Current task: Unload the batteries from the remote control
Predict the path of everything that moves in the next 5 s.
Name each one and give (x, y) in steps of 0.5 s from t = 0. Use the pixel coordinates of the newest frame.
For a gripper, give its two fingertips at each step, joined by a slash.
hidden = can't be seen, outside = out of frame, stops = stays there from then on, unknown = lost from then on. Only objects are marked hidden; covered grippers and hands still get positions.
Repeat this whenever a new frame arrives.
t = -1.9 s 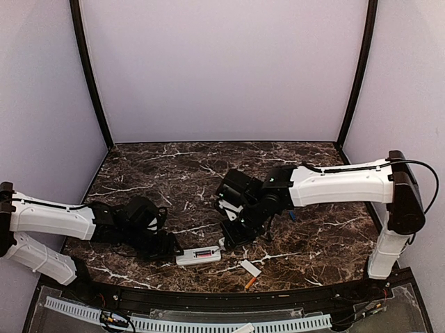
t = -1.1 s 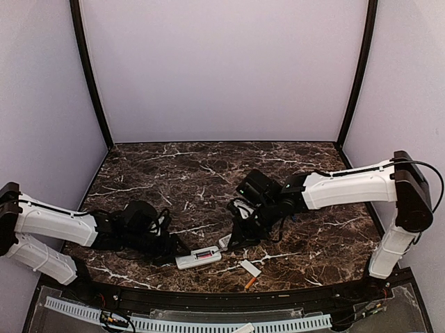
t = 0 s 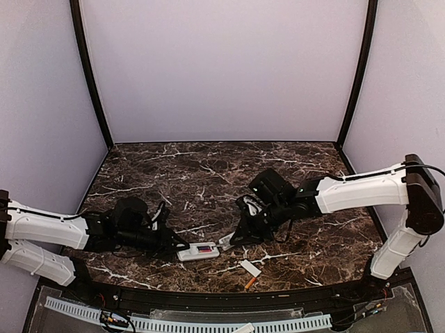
white remote with red battery compartment: (198, 252) (196, 239) (194, 237) (194, 235) (193, 232) (192, 230) (192, 229) (190, 225) (186, 220) (184, 216) (184, 216)
clear-handled screwdriver: (227, 244) (234, 236) (227, 242) (224, 242) (222, 241) hidden hidden hidden hidden hidden (212, 226)
red battery: (204, 250) (203, 240) (200, 241) (200, 239) (200, 236) hidden hidden hidden hidden (190, 220) (190, 221)
dark purple battery: (204, 248) (203, 237) (202, 238) (201, 236) (201, 233) hidden hidden hidden hidden (191, 217) (191, 218)
robot's left gripper: (184, 250)/(189, 246) (187, 227)/(192, 227) (189, 225)/(193, 229) (187, 223)/(191, 226) (187, 222)/(191, 225) (187, 222)/(191, 224) (186, 221)/(190, 223) (185, 219)/(189, 222) (181, 216)/(185, 219) (179, 208)/(183, 212) (179, 210)/(183, 213)
robot's right gripper: (232, 242)/(234, 243) (241, 229)/(243, 229) (228, 247)/(231, 246) (221, 240)/(223, 238) (218, 240)/(220, 238) (215, 238)/(218, 236) (212, 238)/(214, 236) (211, 239)/(213, 236) (202, 236)/(204, 233) (214, 234)/(217, 233) (207, 226)/(210, 226)

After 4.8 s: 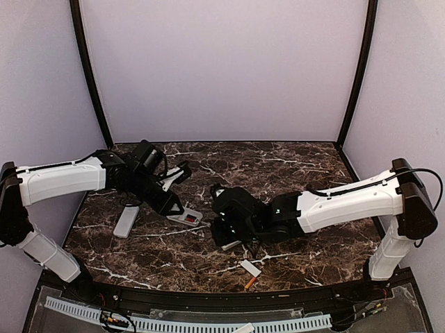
white remote with red battery compartment: (184, 216) (184, 217) (184, 218) (183, 217) (184, 217) (186, 215) (187, 215) (188, 215) (188, 216) (188, 213) (179, 207)
clear-handled screwdriver: (214, 226) (210, 226) (206, 225) (203, 224) (202, 225) (205, 225) (207, 224) (208, 223) (207, 222) hidden hidden
red battery: (190, 220) (189, 221) (189, 223) (188, 222) (189, 220) (192, 219) (193, 218) (193, 219) (194, 219) (194, 216) (186, 210)
dark purple battery: (191, 217) (191, 219) (191, 220) (189, 219) (191, 217) (193, 216) (195, 215) (195, 216) (195, 216) (195, 213) (201, 221)
robot's left gripper: (179, 209)/(183, 212) (179, 211)/(183, 214) (179, 211)/(183, 214) (178, 211)/(182, 214) (179, 210)/(183, 213) (180, 209)/(184, 211) (180, 209)/(184, 211) (180, 210)/(184, 212) (181, 211)/(185, 213) (180, 209)/(184, 211) (173, 203)/(177, 205)
robot's right gripper: (212, 228)/(215, 227) (204, 226)/(206, 225) (201, 224)/(204, 223) (200, 225)/(203, 225) (201, 227)/(204, 227) (204, 226)/(207, 226) (205, 223)/(208, 223) (205, 223)/(208, 223) (203, 223)/(206, 223) (206, 215)/(208, 215) (220, 220)/(222, 221)

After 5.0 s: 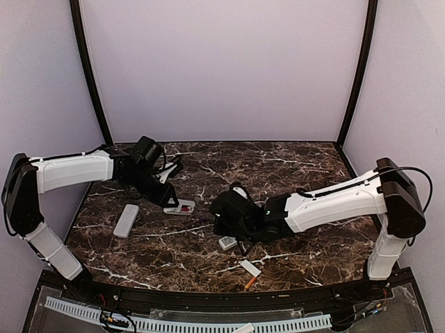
white remote with red battery compartment: (179, 207) (188, 212) (199, 226) (202, 238) (201, 241) (200, 240) (199, 240) (199, 240) (199, 241) (197, 238) (196, 234)
clear-handled screwdriver: hidden (235, 219) (235, 229) (231, 236) (226, 235) (223, 234) (225, 237) (225, 238) (225, 237) (221, 232) (221, 225)
red battery: (185, 210) (194, 214) (206, 229) (209, 243) (208, 245) (206, 245) (205, 244) (205, 245) (205, 245) (232, 272) (258, 301)
orange battery: (250, 282) (250, 282) (250, 282) (250, 282) (250, 282) (250, 282) (250, 282) (250, 282) (250, 282) (255, 283) (274, 282)
robot's left gripper: (172, 203)/(177, 205) (177, 204)/(180, 206) (189, 220)/(191, 221) (193, 231)/(195, 233) (193, 233)/(194, 235) (191, 233)/(194, 235) (191, 233)/(193, 235) (191, 233)/(193, 235) (191, 234)/(193, 237) (189, 231)/(191, 234) (188, 229)/(191, 232)
robot's right gripper: (220, 220)/(223, 221) (229, 213)/(232, 212) (239, 230)/(241, 228) (235, 235)/(236, 233) (229, 233)/(230, 230) (227, 233)/(228, 230) (224, 238)/(226, 235) (226, 238)/(228, 235) (226, 235)/(227, 233) (224, 231)/(225, 229) (222, 226)/(222, 225)

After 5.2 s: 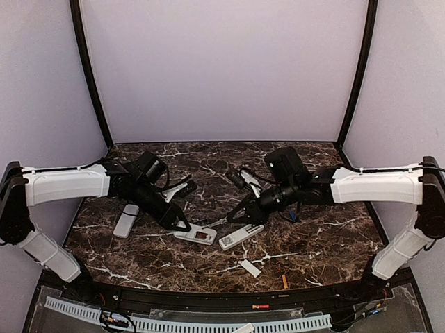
white remote with red battery compartment: (195, 234) (188, 238) (186, 245) (186, 249) stops
clear-handled screwdriver: (223, 221) (260, 208) hidden hidden hidden hidden hidden hidden hidden hidden hidden
orange battery: (284, 281) (302, 278) (314, 275) stops
robot's left gripper: (186, 227)/(189, 229) (175, 237)/(178, 236) (176, 241)/(180, 239) (163, 252)/(175, 247) (143, 231)/(165, 223) (114, 210)/(138, 201) (111, 219)/(135, 210) (119, 223)/(133, 218) (125, 218)/(130, 216) (122, 222)/(140, 214) (126, 221)/(142, 217)
robot's right gripper: (229, 219)/(230, 218) (265, 202)/(267, 202) (279, 214)/(282, 214) (281, 222)/(284, 223) (277, 227)/(292, 230) (273, 229)/(300, 232) (270, 233)/(297, 230) (262, 241)/(288, 231) (256, 239)/(282, 231) (253, 232)/(277, 227) (252, 232)/(276, 228)

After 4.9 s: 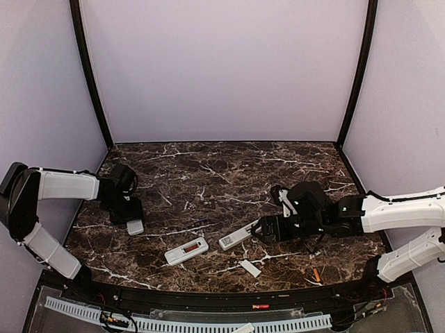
wide flat white remote: (133, 219) (131, 216) (137, 213) (161, 209) (181, 224) (200, 239) (213, 250) (213, 250) (213, 250) (210, 256) (203, 262)
clear-handled screwdriver: hidden hidden hidden (269, 245) (263, 251) (258, 256) (254, 259) stops
short white battery cover: hidden hidden hidden (169, 194) (191, 210) (212, 227) (228, 239) (229, 239) (230, 238) (244, 237) (268, 237)
robot's left gripper: (126, 221)/(143, 217) (126, 221)/(141, 218) (125, 205)/(139, 203) (156, 208)/(169, 210) (187, 224)/(198, 232) (204, 243)/(214, 256) (208, 245)/(218, 258) (209, 246)/(218, 260) (209, 247)/(218, 260) (209, 249)/(218, 262) (202, 257)/(211, 269)
robot's right gripper: (252, 232)/(276, 228) (250, 233)/(274, 230) (254, 234)/(277, 234) (260, 232)/(277, 231) (251, 232)/(269, 231) (232, 234)/(250, 237) (221, 239)/(236, 242) (225, 241)/(233, 243) (230, 239)/(235, 241) (236, 236)/(237, 237) (260, 231)/(261, 231)

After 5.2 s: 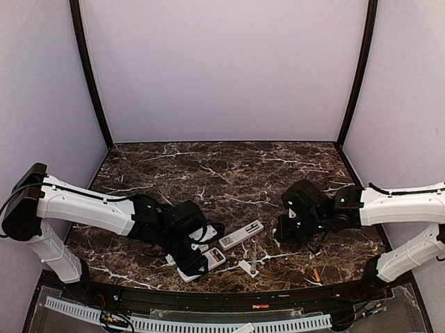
clear-handled screwdriver: (254, 259) (254, 259) (254, 259) (254, 259) (254, 259) (254, 259) hidden hidden hidden (241, 223) (228, 221)
short white battery cover: (276, 237) hidden (286, 248) (286, 248) hidden (286, 248) stops
robot's left gripper: (197, 259)/(206, 272) (194, 259)/(204, 272) (194, 262)/(203, 275) (196, 263)/(206, 276) (195, 256)/(208, 272) (185, 232)/(203, 238) (180, 232)/(198, 235) (179, 230)/(197, 232) (182, 219)/(201, 219) (200, 211)/(217, 210) (199, 213)/(214, 205)
robot's right gripper: (275, 235)/(277, 235) (286, 242)/(288, 242) (276, 244)/(290, 243) (266, 246)/(283, 245) (250, 258)/(266, 257) (246, 263)/(259, 261) (251, 263)/(261, 262) (253, 262)/(257, 262) (256, 243)/(259, 243) (244, 233)/(246, 233) (227, 234)/(230, 233)

